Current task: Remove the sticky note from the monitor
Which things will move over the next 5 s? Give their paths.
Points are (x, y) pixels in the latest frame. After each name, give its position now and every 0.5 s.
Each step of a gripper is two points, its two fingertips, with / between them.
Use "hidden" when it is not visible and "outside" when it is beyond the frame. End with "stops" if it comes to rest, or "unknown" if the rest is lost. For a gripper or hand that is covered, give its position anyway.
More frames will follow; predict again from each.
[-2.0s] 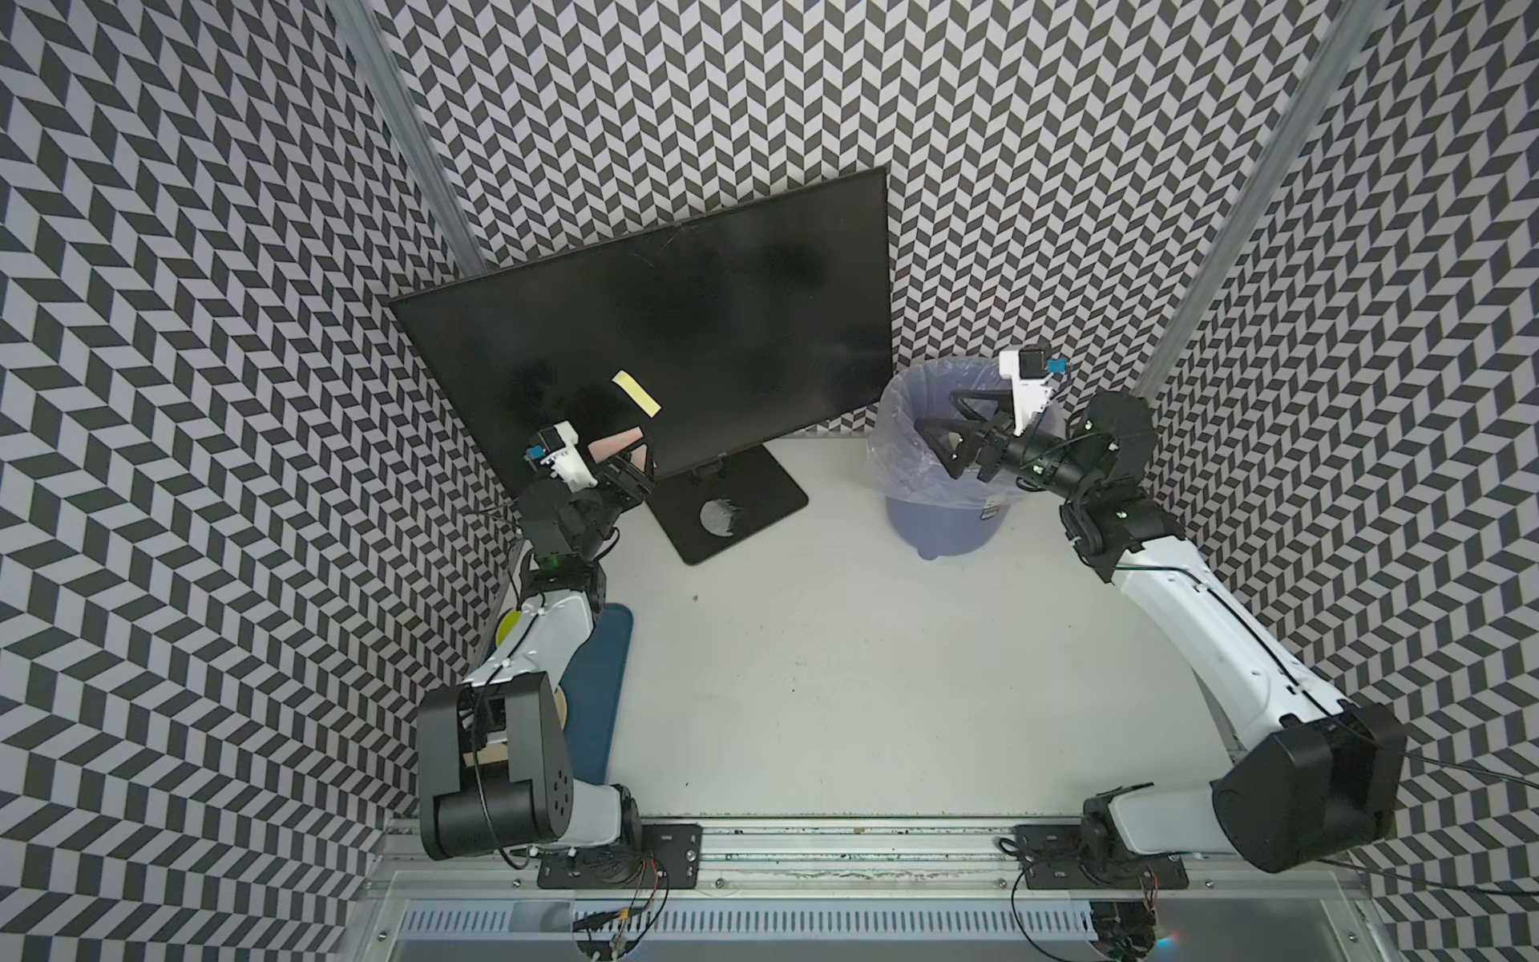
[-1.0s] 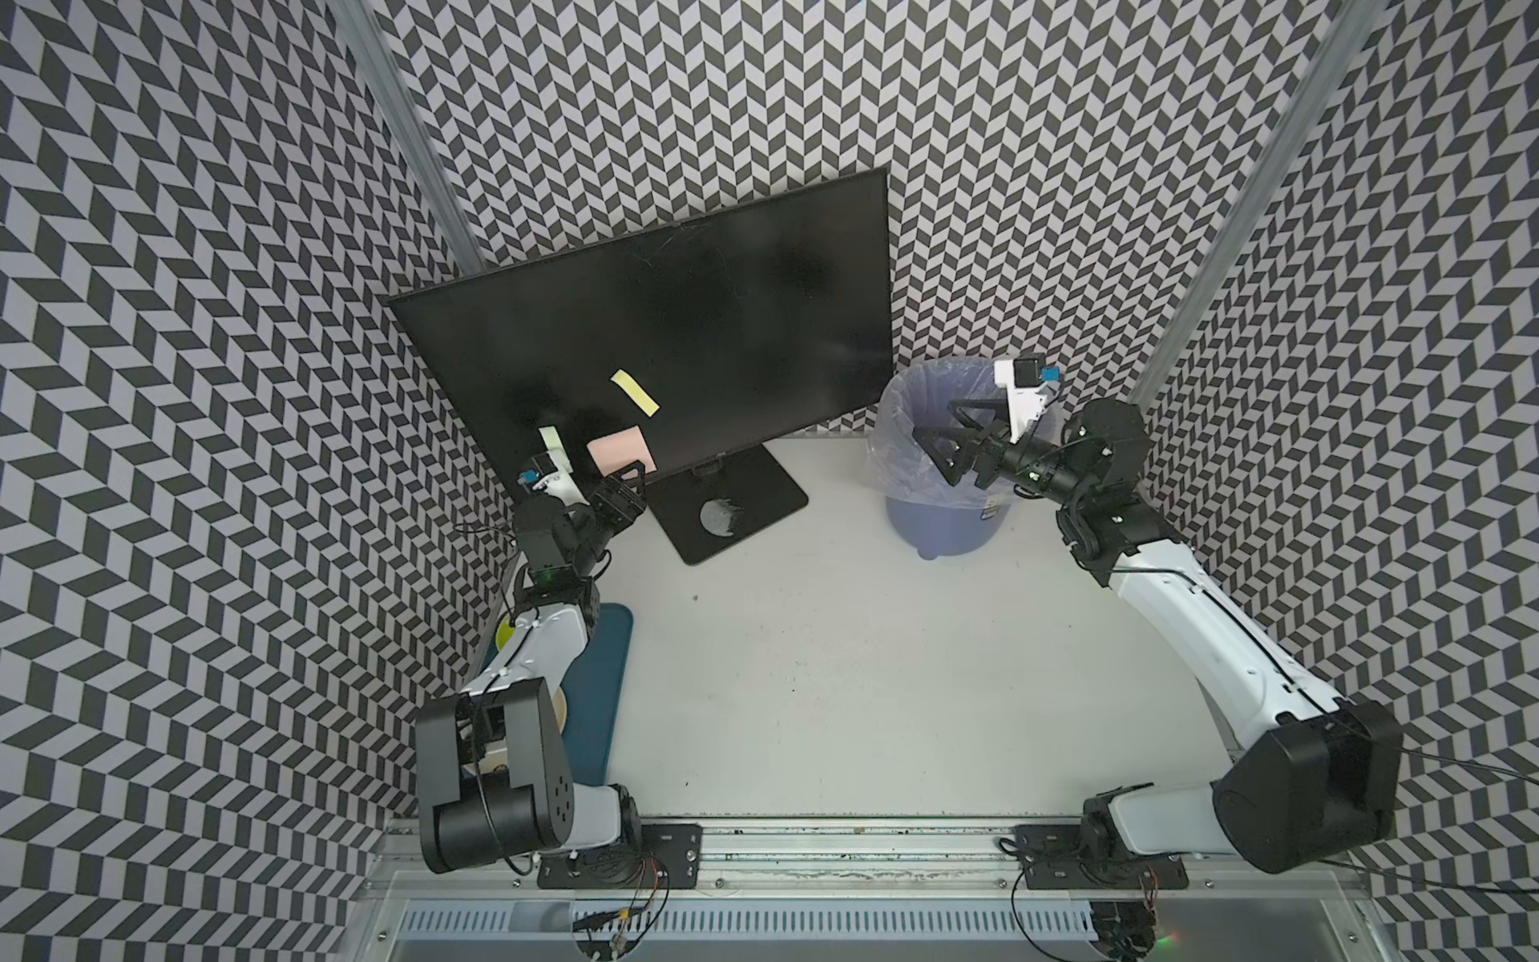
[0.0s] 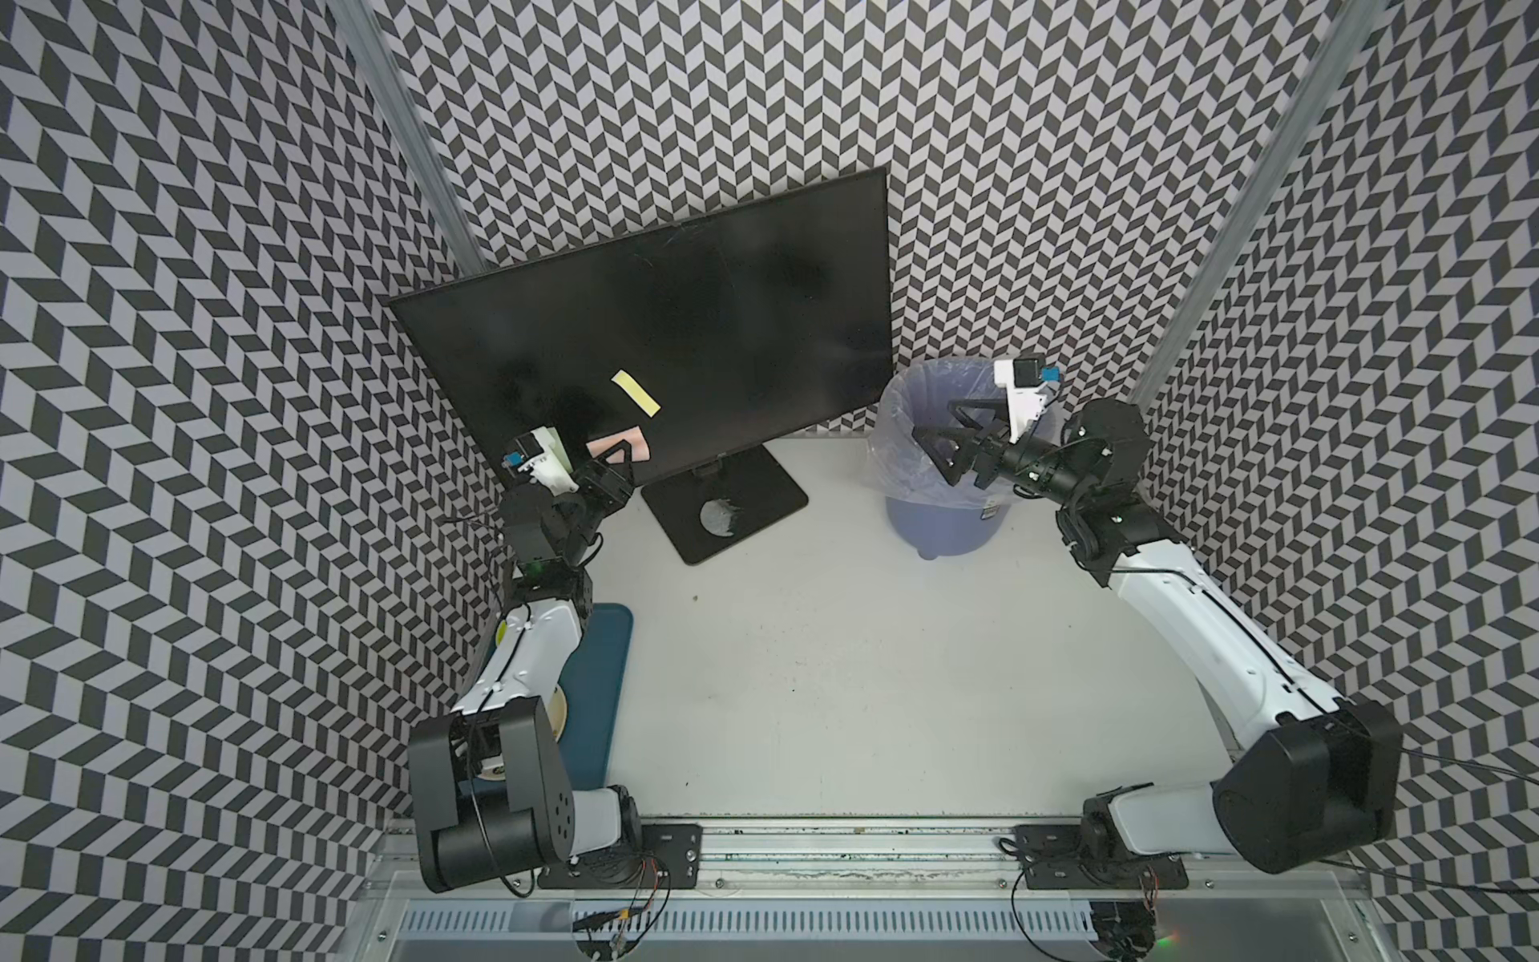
pink sticky note: (618, 447) (625, 447) (632, 447) (656, 463) (723, 486) (771, 487) (791, 481) (861, 470) (932, 459) (974, 455) (974, 455)
robot's left gripper: (608, 456)/(628, 444) (624, 458)/(628, 455) (630, 452)/(631, 452) (651, 465)/(652, 465) (733, 488)/(734, 488) (773, 487)/(774, 488) (778, 485)/(782, 486) (749, 480)/(777, 484) (683, 482)/(722, 477) (624, 474)/(661, 461) (644, 456)/(665, 438)
robot's right gripper: (913, 431)/(947, 407) (912, 434)/(946, 410) (912, 436)/(945, 412) (881, 459)/(910, 433) (809, 501)/(827, 471) (796, 497)/(802, 479) (793, 491)/(793, 489) (867, 444)/(868, 443) (994, 378)/(999, 377) (971, 381)/(1012, 377) (951, 412)/(996, 399)

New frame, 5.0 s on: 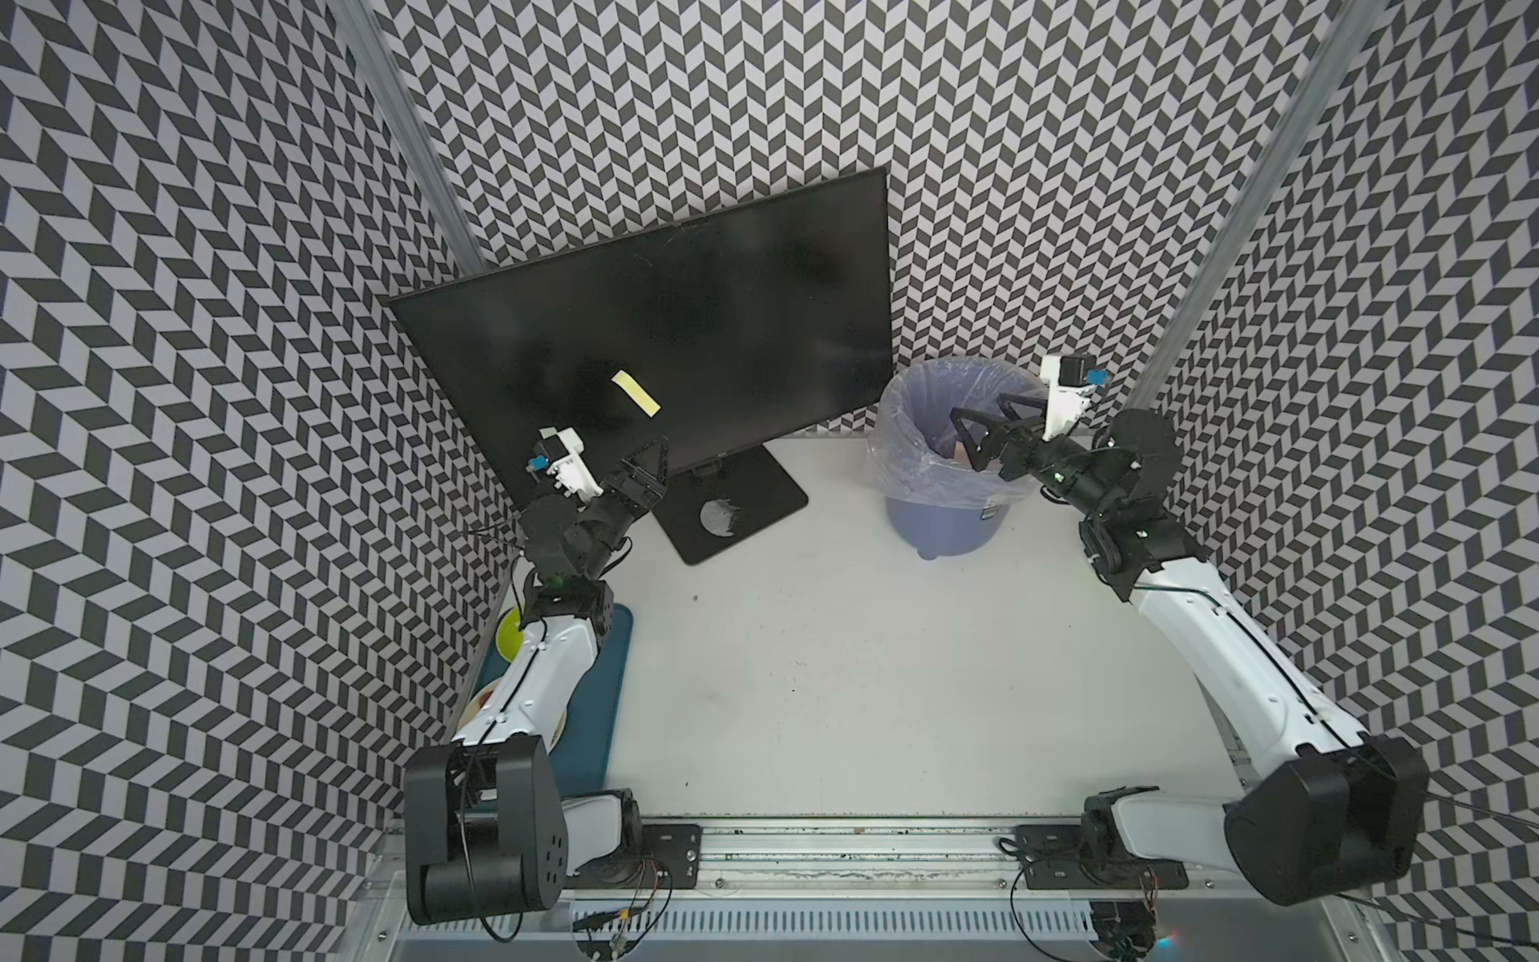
yellow sticky note: (635, 392) (635, 392) (635, 392) (635, 392) (654, 399) (754, 419) (788, 436) (821, 453) (863, 442) (910, 414) (938, 397)
robot's left gripper: (644, 456)/(665, 438) (644, 427)/(658, 406) (648, 400)/(656, 387) (656, 396)/(657, 396) (660, 404)/(660, 404) (794, 433)/(795, 433) (847, 470)/(848, 471) (848, 477)/(849, 477) (846, 478)/(847, 480) (816, 462)/(851, 490) (724, 445)/(783, 463)
robot's right gripper: (951, 412)/(996, 399) (958, 417)/(1000, 399) (958, 417)/(1000, 399) (959, 417)/(1000, 399) (948, 425)/(986, 405) (858, 467)/(880, 437) (832, 457)/(842, 434) (828, 458)/(830, 445) (827, 460)/(827, 456) (847, 446)/(847, 445) (982, 365)/(985, 365)

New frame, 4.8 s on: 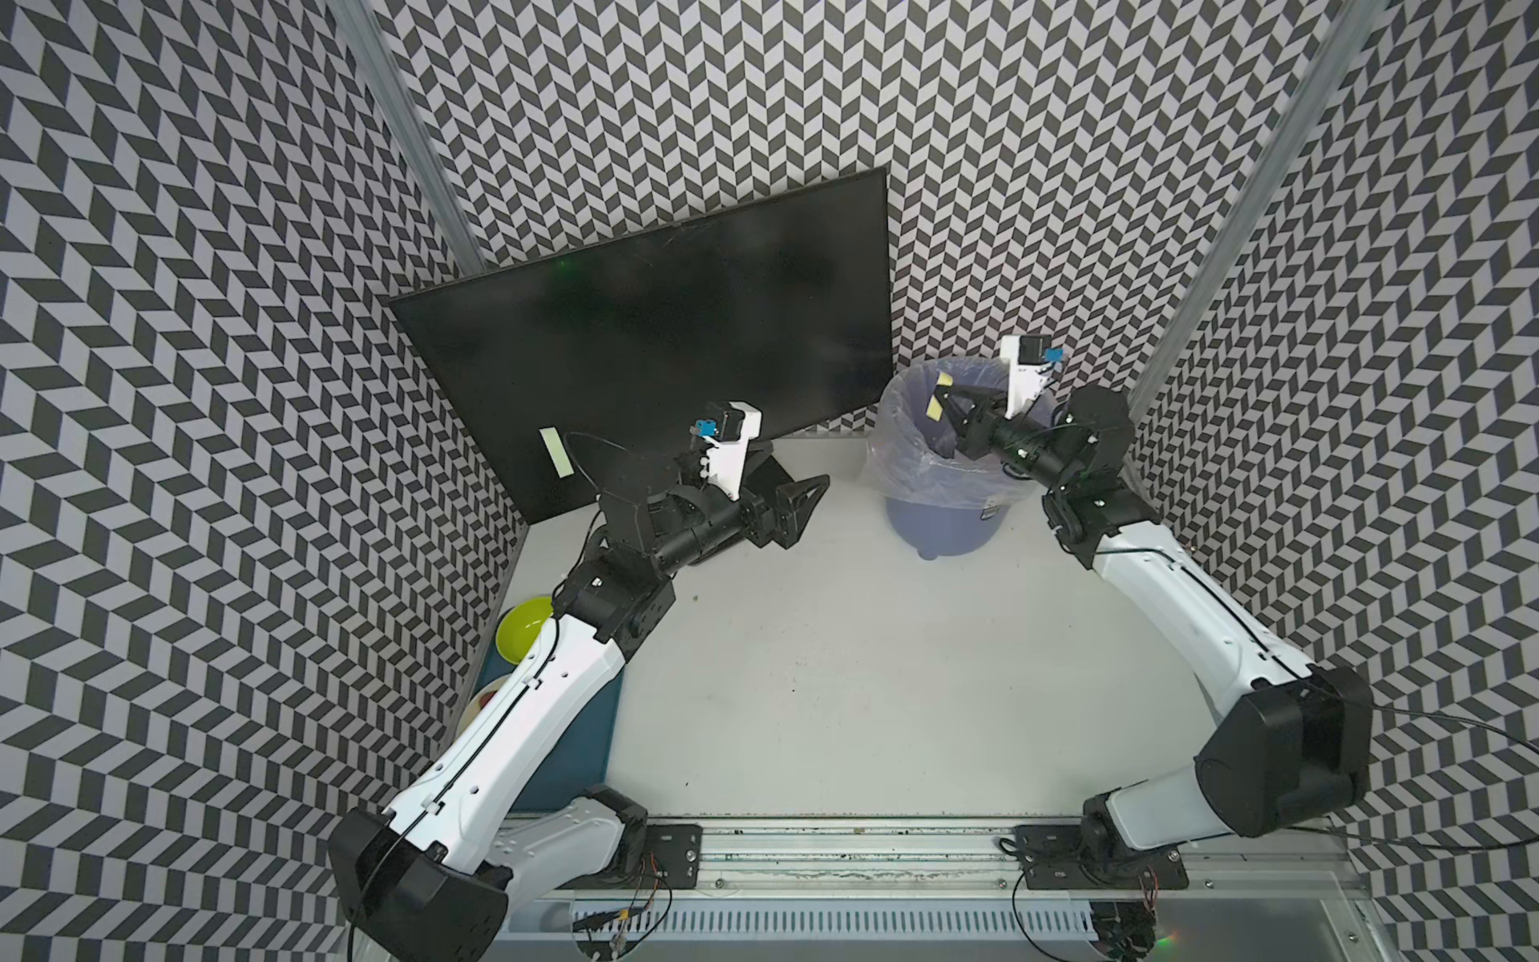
yellow sticky note: (938, 397) hidden hidden hidden (940, 447) (943, 457) hidden hidden hidden hidden hidden
robot's left gripper: (769, 445)/(824, 477) (655, 461)/(716, 459) (562, 495)/(615, 469) (559, 515)/(604, 485) (560, 518)/(604, 489) (562, 518)/(606, 488) (565, 520)/(606, 490) (566, 519)/(608, 490) (566, 519)/(608, 490) (564, 519)/(604, 491) (539, 512)/(570, 485)
robot's right gripper: (935, 389)/(937, 389) (972, 371)/(1001, 369) (963, 380)/(1022, 371) (979, 410)/(1044, 402) (943, 451)/(995, 427) (950, 459)/(1006, 436) (980, 448)/(1042, 433) (1021, 444)/(1084, 439) (1044, 461)/(1106, 460) (1014, 450)/(1061, 441) (930, 463)/(966, 434)

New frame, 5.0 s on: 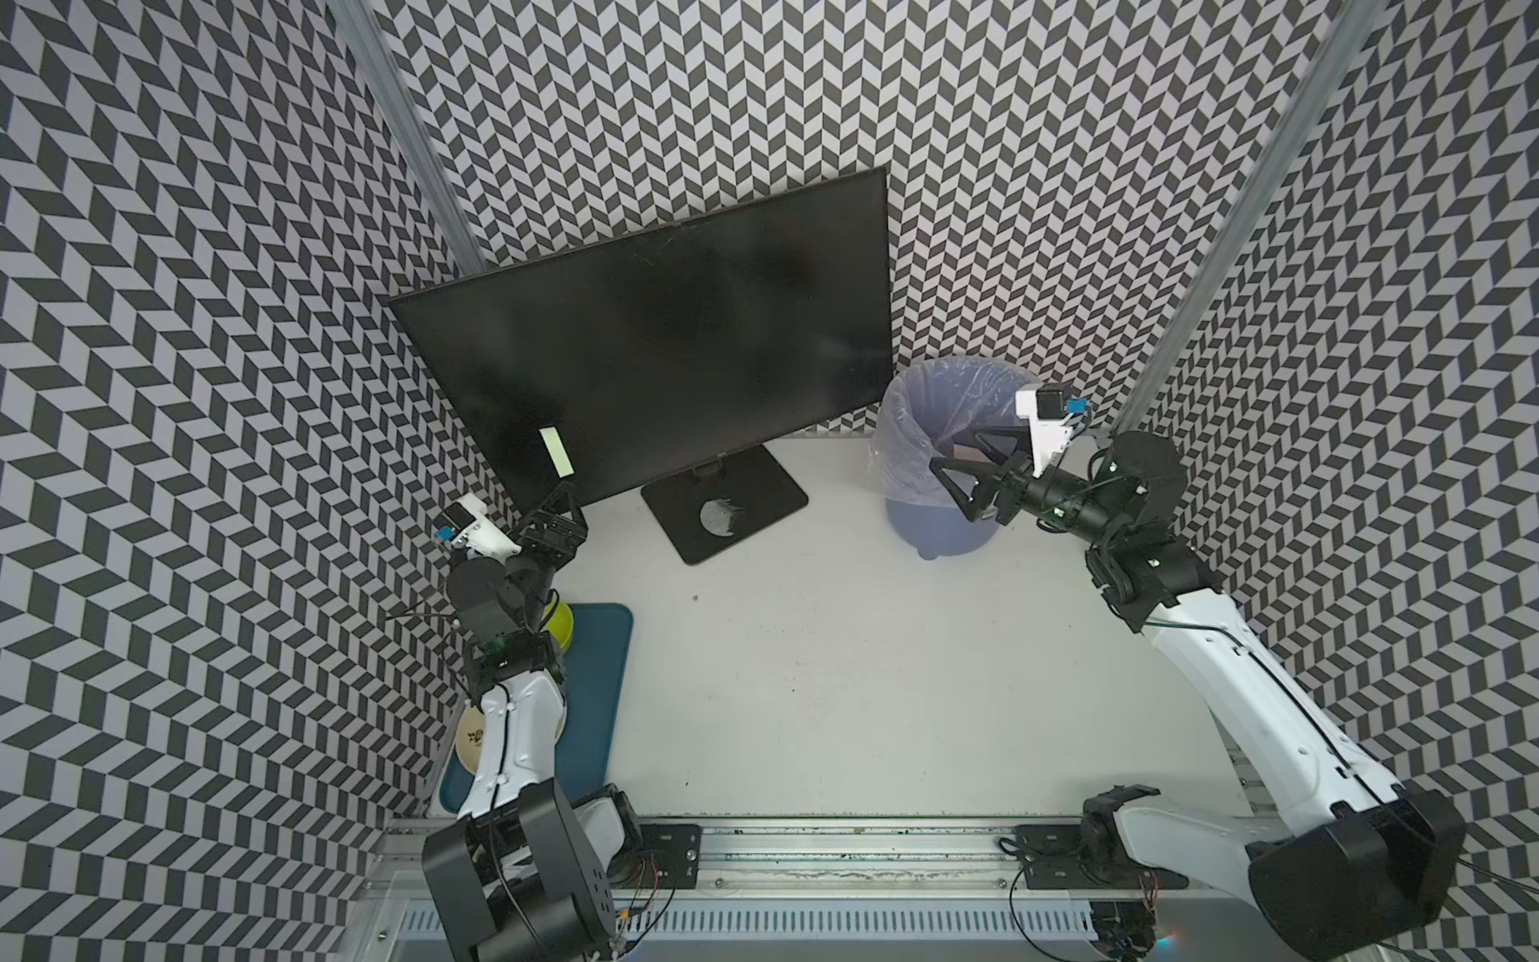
pale green sticky note: (555, 452) (552, 446) (548, 440) (564, 451) (638, 450) (726, 452) (784, 471) (801, 470) (888, 416) (959, 376) (969, 395)
robot's left gripper: (539, 512)/(570, 485) (535, 468)/(556, 447) (549, 442)/(563, 430) (557, 439)/(557, 438) (582, 437)/(583, 436) (738, 427)/(739, 428) (792, 453)/(793, 453) (794, 463)/(795, 464) (757, 442)/(797, 476) (693, 455)/(750, 466) (672, 456)/(730, 461)
robot's right gripper: (930, 463)/(966, 434) (885, 482)/(914, 445) (880, 488)/(908, 450) (880, 488)/(908, 451) (864, 499)/(889, 458) (792, 545)/(801, 501) (783, 521)/(791, 481) (784, 509)/(785, 499) (816, 478)/(817, 476) (961, 381)/(970, 379) (952, 394)/(1006, 379)

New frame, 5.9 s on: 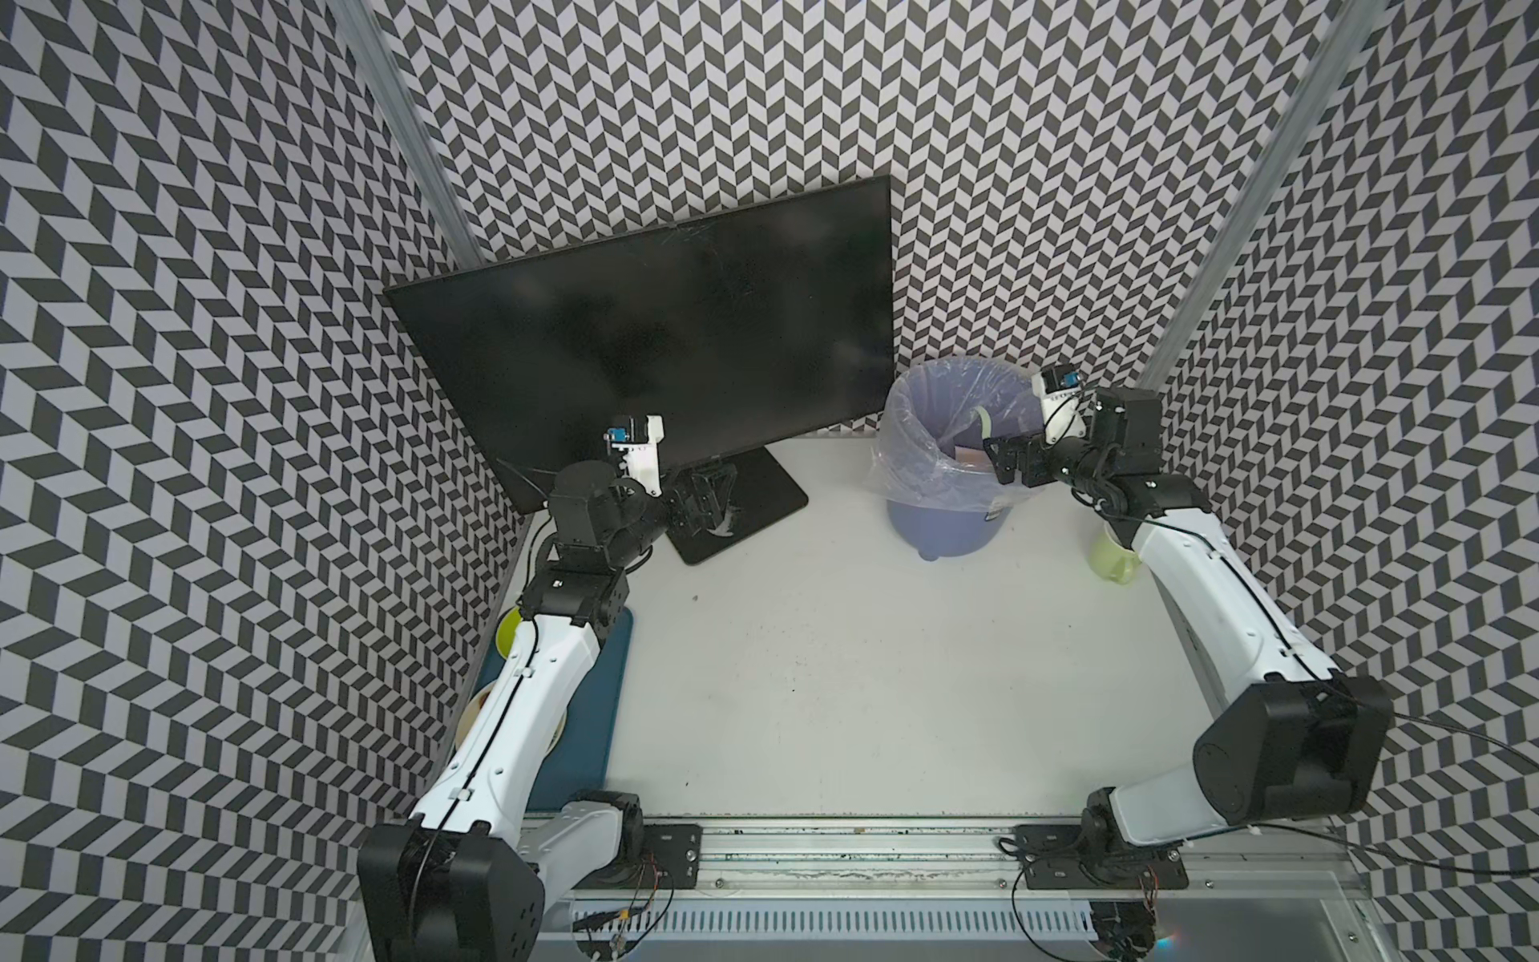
pale green sticky note: (986, 428) (1001, 426) (1016, 424) (1024, 428) (1053, 435) hidden (981, 589) (979, 626) (979, 635) hidden hidden
robot's left gripper: (680, 465)/(734, 469) (684, 468)/(737, 472) (685, 468)/(738, 472) (687, 469)/(739, 473) (687, 470)/(739, 474) (688, 470)/(739, 474) (686, 470)/(738, 474) (683, 470)/(736, 473) (660, 495)/(715, 490) (655, 523)/(709, 514) (656, 522)/(710, 513)
robot's right gripper: (987, 443)/(1044, 430) (1006, 447)/(1059, 440) (1015, 442)/(1067, 440) (1020, 444)/(1073, 453) (1040, 448)/(1087, 465) (1046, 449)/(1092, 464) (1035, 443)/(1076, 453) (1023, 438)/(1067, 444) (994, 522)/(1043, 535) (957, 634)/(1002, 646) (967, 618)/(973, 620)

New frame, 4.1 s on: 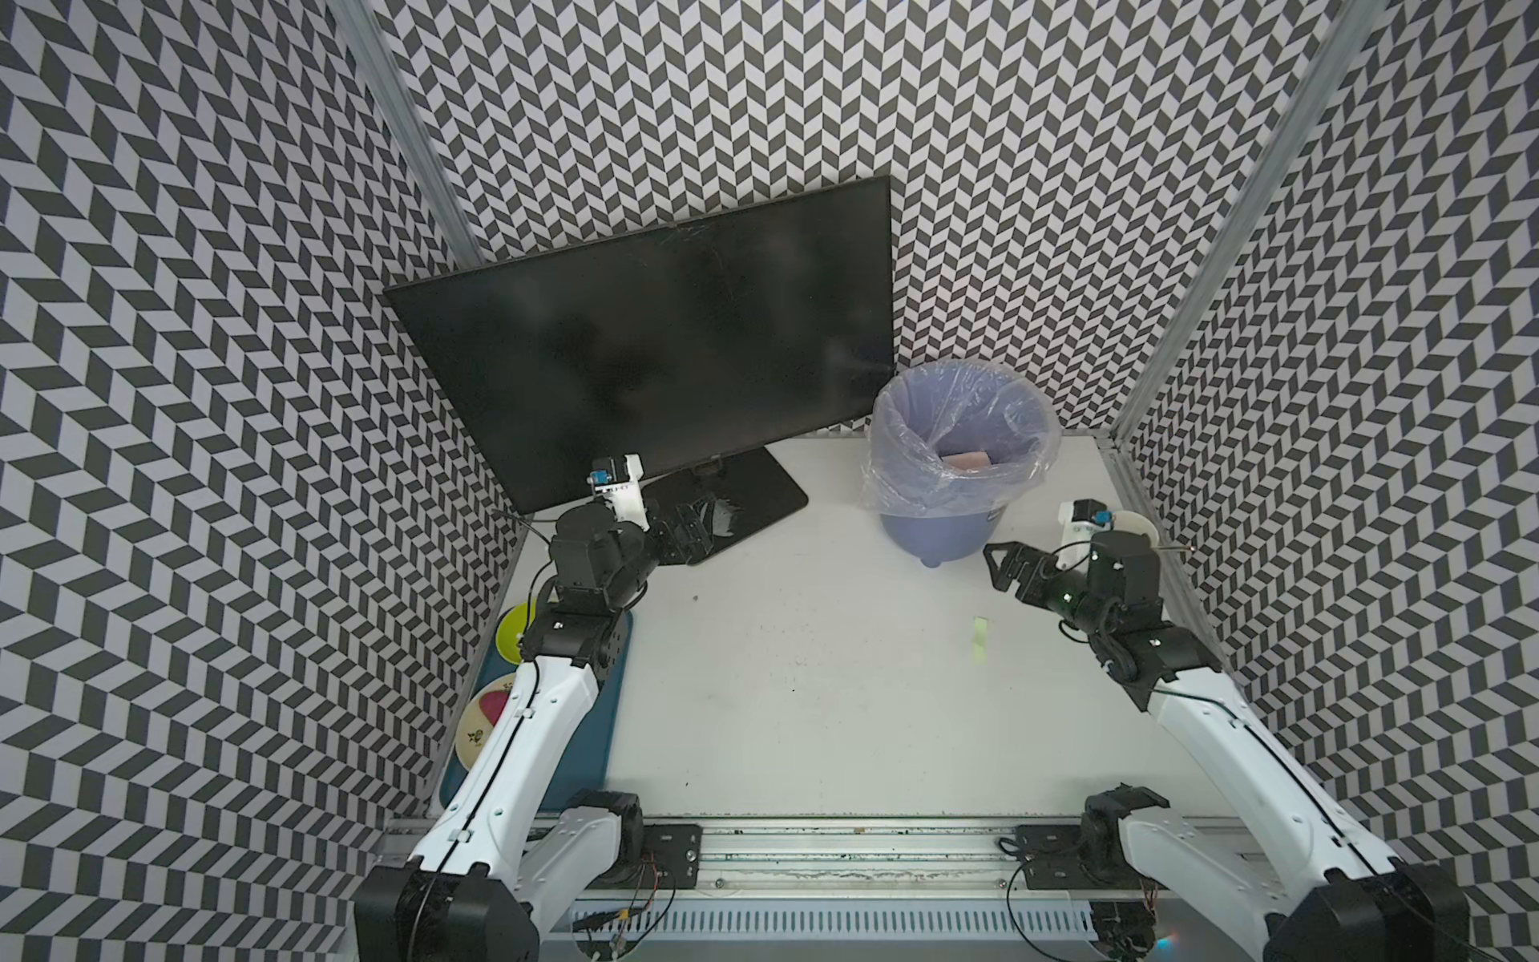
robot's right gripper: (984, 550)/(1032, 565) (952, 637)/(994, 647) (971, 618)/(974, 618) (1003, 565)/(1005, 566) (950, 606)/(1007, 614) (945, 608)/(983, 612) (956, 606)/(959, 606) (986, 589)/(989, 590) (963, 611)/(1004, 620) (965, 603)/(981, 606) (964, 606)/(966, 606)

